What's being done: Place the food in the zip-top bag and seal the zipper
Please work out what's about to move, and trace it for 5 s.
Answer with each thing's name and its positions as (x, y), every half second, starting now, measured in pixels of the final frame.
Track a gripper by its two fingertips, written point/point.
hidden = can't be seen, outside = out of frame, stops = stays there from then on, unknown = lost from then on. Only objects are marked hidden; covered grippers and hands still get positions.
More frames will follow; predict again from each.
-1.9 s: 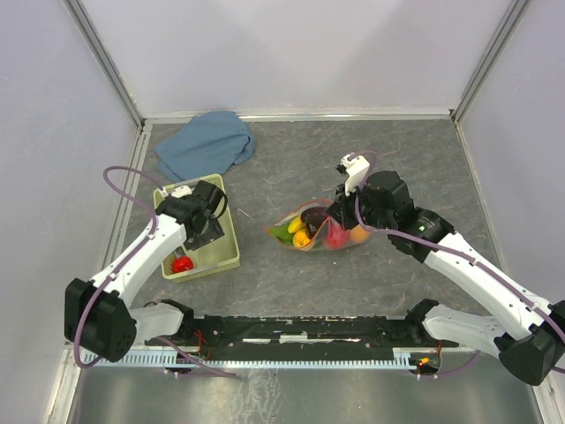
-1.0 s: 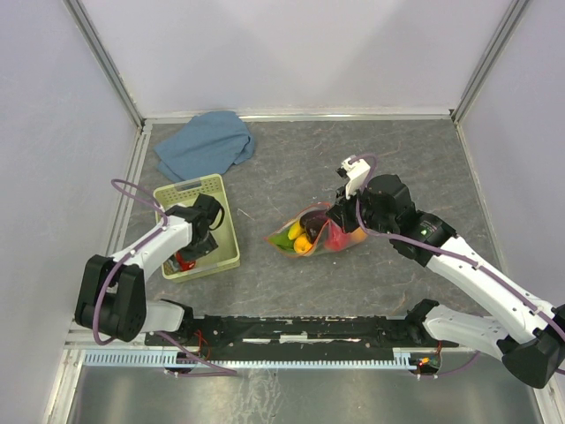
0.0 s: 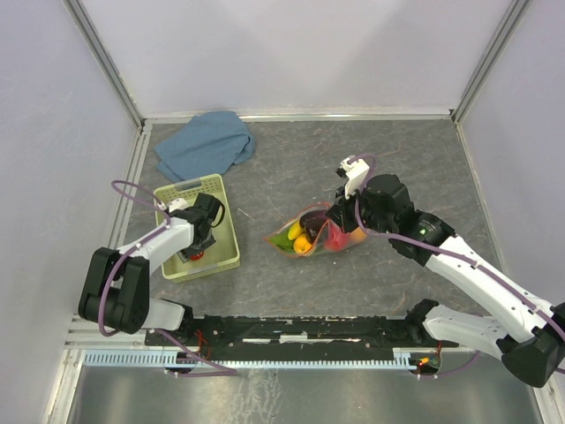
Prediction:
red-orange toy fruit: (194, 252) (210, 230) (241, 218) (287, 213) (305, 214) (307, 221) (315, 221) (317, 214) (307, 219) (303, 224) (298, 225)
orange peach: (357, 232) (357, 232) (357, 231) (359, 231) (360, 230) (361, 230) (362, 234) (364, 237) (360, 245) (357, 250) (353, 252)
red apple: (335, 237) (335, 237) (336, 236) (338, 236) (339, 236) (340, 236) (339, 238) (339, 239) (334, 243) (331, 246) (327, 247)
robot's left gripper: (185, 256)/(200, 246) (201, 233)/(218, 223) (240, 220)/(255, 218) (292, 221)/(305, 228) (307, 218)/(320, 226) (307, 226)/(318, 236) (310, 220)/(321, 231) (312, 215)/(325, 224) (303, 208)/(321, 215) (313, 215)/(329, 221) (306, 214)/(323, 220)

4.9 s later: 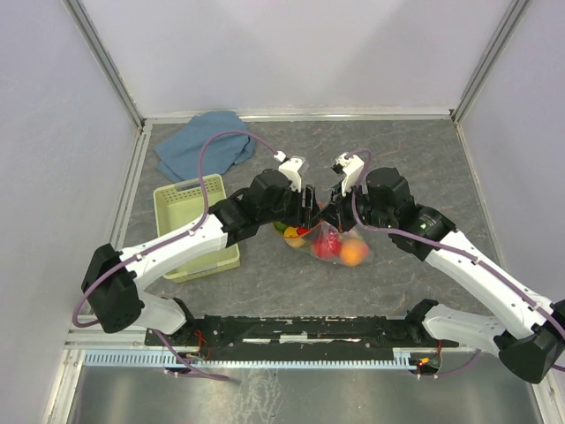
red-orange toy fruit: (301, 224) (291, 228) (282, 231) (282, 230) (282, 230) (288, 219) (296, 206) (310, 210) (307, 213) (303, 215) (298, 218)
clear zip-top bag with orange zipper: (323, 237) (322, 237) (320, 237) (320, 236) (319, 236) (312, 225) (304, 211) (307, 206) (304, 208) (300, 210) (297, 212)
orange peach: (353, 252) (353, 253) (353, 254) (353, 254) (353, 254) (336, 246) (314, 237) (327, 236) (321, 238) (313, 240) (305, 242)
red apple: (327, 246) (327, 247) (327, 248) (326, 248) (326, 248) (317, 240) (305, 231) (314, 228) (309, 230) (302, 232) (296, 234)
round yellow toy fruit: (295, 237) (294, 240) (294, 244) (294, 244) (293, 244) (291, 232) (288, 217) (296, 211) (292, 212) (286, 213) (281, 215)
robot's left gripper: (307, 212)/(324, 218) (295, 211)/(317, 216) (289, 207)/(312, 212) (249, 217)/(266, 215) (257, 223)/(266, 220) (265, 212)/(265, 212) (274, 181)/(274, 181) (274, 178)/(274, 178) (267, 183)/(267, 183) (266, 186)/(266, 186) (268, 178)/(268, 178)
robot's right gripper: (317, 215)/(317, 215) (317, 219)/(317, 219) (317, 218)/(317, 218) (317, 218)/(317, 218) (316, 218)/(316, 218) (322, 217)/(322, 217) (341, 212)/(341, 212) (339, 202)/(339, 202) (341, 200)/(341, 200) (343, 205)/(351, 199) (333, 240)/(350, 222)

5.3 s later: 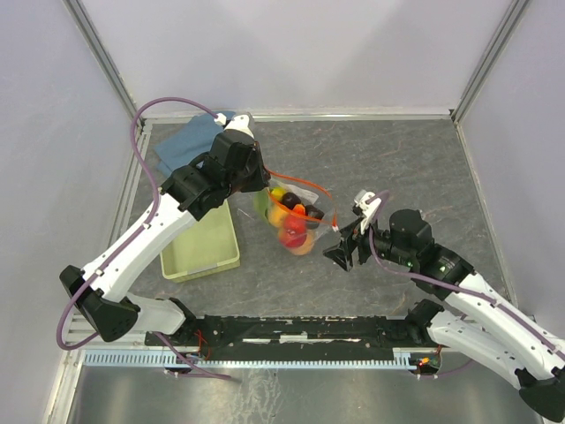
red-orange toy fruit: (296, 219) (296, 219) (296, 219) (295, 220) (300, 223) (304, 229) (306, 232) (306, 232) (307, 233) (308, 236) (308, 238)
clear zip-top bag with orange zipper: (295, 213) (295, 213) (294, 213) (291, 215) (299, 223) (308, 230) (314, 233) (315, 235) (317, 236) stops
orange peach: (301, 243) (301, 243) (301, 244) (308, 242) (327, 251) (342, 257) (345, 258) stops
red apple: (292, 235) (292, 235) (293, 235) (295, 234) (307, 242) (317, 248) (319, 250) stops
round yellow toy fruit: (278, 216) (278, 216) (278, 216) (276, 218) (286, 225) (293, 235) (296, 238) (296, 239) stops
robot's left gripper: (268, 175)/(268, 175) (268, 176)/(268, 176) (265, 176)/(265, 176) (251, 178)/(251, 178) (247, 184)/(248, 183) (258, 180)/(274, 184) (311, 205)/(321, 218) (320, 215)/(323, 219) (319, 214)/(325, 222) (320, 216)/(326, 227) (312, 221)/(320, 237)
robot's right gripper: (323, 252)/(338, 233) (325, 235)/(343, 218) (327, 224)/(328, 223) (329, 218)/(329, 218) (330, 215)/(330, 215) (330, 220)/(330, 220) (329, 222)/(329, 222) (329, 223)/(329, 223) (330, 224)/(330, 224) (331, 228)/(331, 228) (325, 227)/(325, 227)

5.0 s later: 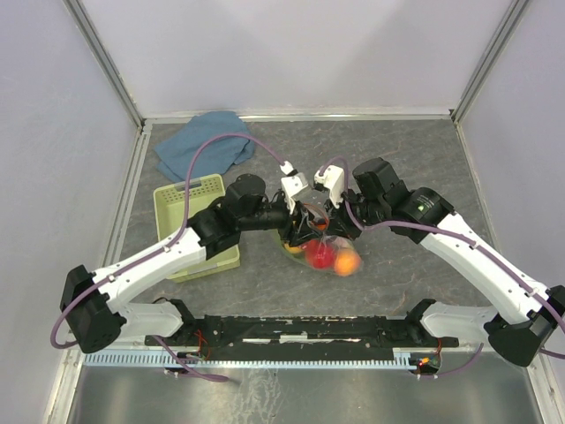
clear zip-top bag with orange zipper: (319, 239) (320, 239) (315, 239) (301, 239) (299, 239) (299, 239) (299, 239) (299, 239) (302, 237) stops
orange peach: (346, 262) (345, 263) (346, 259) (340, 253) (339, 252) (340, 252) (340, 251) (342, 250) (345, 253) (346, 251) (348, 243)
round yellow toy fruit: (295, 243) (295, 243) (291, 247) (286, 248) (285, 249) (285, 249) (285, 249) (285, 250) (287, 243) stops
robot's left gripper: (315, 219)/(323, 234) (305, 218)/(312, 235) (316, 232)/(316, 233) (314, 232)/(314, 232) (314, 233)/(314, 233) (314, 233)/(314, 233) (314, 233)/(314, 233) (307, 215)/(312, 227) (310, 198)/(317, 216) (320, 200)/(324, 217) (326, 213)/(326, 214)
robot's right gripper: (327, 229)/(327, 229) (324, 225)/(324, 225) (322, 226)/(322, 225) (328, 227)/(333, 217) (325, 215)/(334, 202) (318, 222)/(326, 203) (317, 219)/(317, 217) stops

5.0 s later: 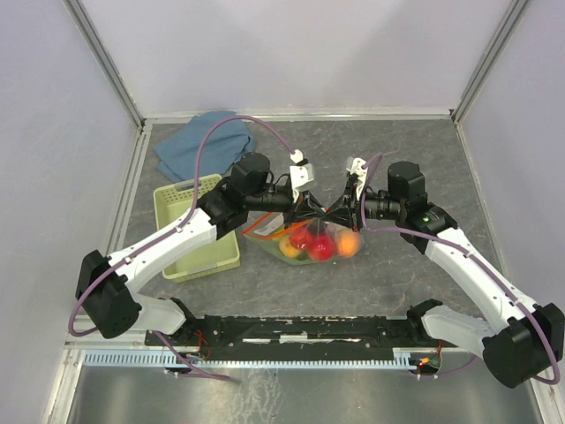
red-orange toy fruit: (301, 238) (303, 239) (306, 241) (304, 239) (307, 230) (315, 219) (299, 226) (309, 237) (308, 233) (320, 224) (327, 221)
clear zip-top bag with orange zipper: (303, 236) (308, 238) (313, 239) (311, 238) (316, 231) (323, 221) (293, 228) (302, 241) (300, 237) (318, 232) (327, 229)
orange peach: (348, 243) (353, 245) (358, 245) (355, 244) (359, 237) (367, 227) (320, 231) (342, 251) (336, 248) (358, 244) (364, 242)
red apple: (321, 247) (326, 249) (331, 250) (328, 249) (331, 241) (340, 231) (309, 236) (325, 252) (320, 249) (337, 243) (343, 240)
round yellow toy fruit: (290, 246) (295, 249) (297, 251) (294, 250) (297, 240) (303, 230) (280, 235) (290, 248) (287, 240) (302, 233) (308, 230)
robot's left gripper: (326, 212)/(326, 213) (317, 211)/(317, 212) (316, 214)/(316, 215) (317, 217)/(317, 218) (312, 210)/(313, 211) (301, 204)/(302, 205) (304, 210)/(305, 211) (308, 219)/(308, 220) (310, 217)/(310, 218) (304, 207)/(305, 208) (282, 209)/(283, 210)
robot's right gripper: (320, 217)/(320, 217) (321, 216)/(321, 216) (318, 220)/(321, 210) (317, 217)/(317, 217) (327, 201)/(327, 201) (342, 190)/(342, 190) (337, 200)/(347, 183) (316, 224)/(321, 202) (320, 220)/(320, 220) (332, 209)/(332, 209) (340, 205)/(340, 205)

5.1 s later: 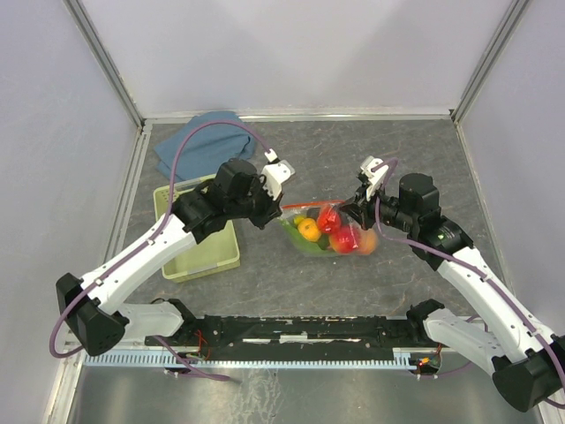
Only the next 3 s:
red-orange toy fruit: (328, 220) (328, 218) (327, 208) (327, 205) (324, 211) (320, 229) (315, 247)
clear zip-top bag with orange zipper: (328, 229) (327, 227) (324, 217) (330, 212) (331, 216) (327, 229) (324, 243)
red apple: (344, 239) (344, 236) (339, 230) (340, 225) (339, 228) (337, 240) (336, 252)
round yellow toy fruit: (309, 230) (309, 227) (307, 214) (311, 208) (310, 212) (306, 227) (302, 242)
robot's left gripper: (278, 210)/(279, 211) (270, 210)/(270, 211) (257, 198)/(262, 200) (208, 183)/(227, 185) (169, 189)/(197, 184) (146, 199)/(177, 189) (130, 210)/(162, 199)
robot's right gripper: (340, 205)/(340, 205) (340, 204)/(340, 204) (341, 195)/(341, 195) (352, 174)/(352, 174) (324, 218)/(326, 216) (325, 216)/(348, 197) (407, 199)/(445, 199)

